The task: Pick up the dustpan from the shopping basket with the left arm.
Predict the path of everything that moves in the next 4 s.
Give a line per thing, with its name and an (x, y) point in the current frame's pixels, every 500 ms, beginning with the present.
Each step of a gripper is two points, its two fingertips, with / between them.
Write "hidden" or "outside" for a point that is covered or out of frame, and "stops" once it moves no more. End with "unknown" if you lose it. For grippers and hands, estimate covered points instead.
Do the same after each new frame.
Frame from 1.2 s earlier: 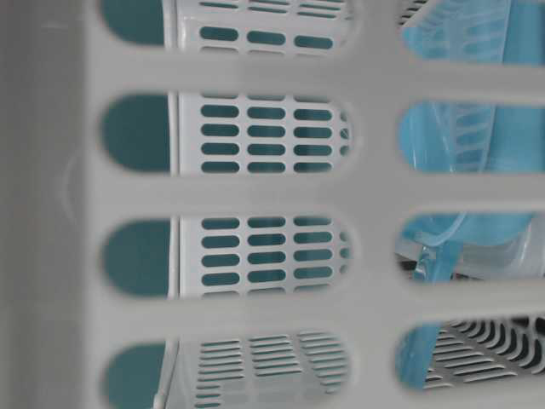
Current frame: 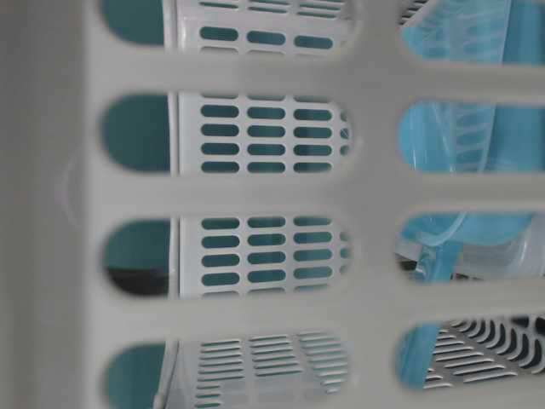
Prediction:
blue plastic dustpan: (473, 149) (473, 149) (473, 149) (406, 137) (292, 128) (150, 121) (38, 115) stops
black robot gripper: (169, 284)/(153, 322) (319, 282)/(297, 316) (469, 279)/(441, 309) (409, 272)/(385, 301) outside outside outside outside outside

